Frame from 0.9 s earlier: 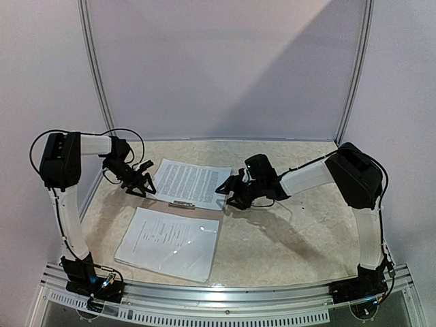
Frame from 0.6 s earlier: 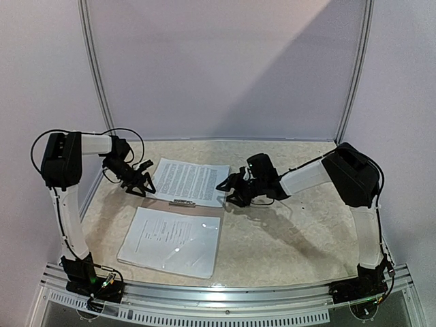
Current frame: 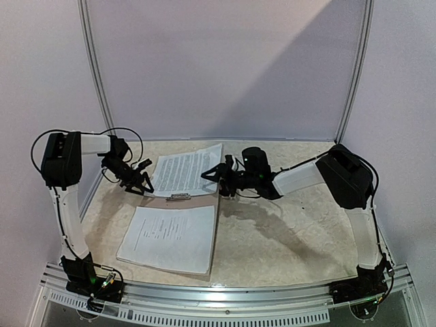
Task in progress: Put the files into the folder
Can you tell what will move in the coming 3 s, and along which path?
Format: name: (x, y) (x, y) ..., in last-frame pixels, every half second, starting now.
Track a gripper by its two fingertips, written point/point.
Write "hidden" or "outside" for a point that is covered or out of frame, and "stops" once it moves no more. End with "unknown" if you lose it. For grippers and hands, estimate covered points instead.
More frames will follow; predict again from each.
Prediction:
beige folder with papers: (177, 211) (177, 206) (186, 207) (214, 185) (222, 169) (212, 172) (210, 180)
robot's left gripper: (145, 194)/(153, 191) (146, 194)/(154, 192) (142, 190)/(151, 189) (132, 176)/(140, 176) (131, 176)/(139, 176) (130, 176)/(138, 176) (125, 177)/(136, 177)
robot's right gripper: (201, 177)/(206, 187) (196, 181)/(199, 186) (209, 196)/(209, 197) (248, 157)/(248, 157) (238, 187)/(239, 186) (231, 228)/(239, 211) (256, 188)/(273, 178)

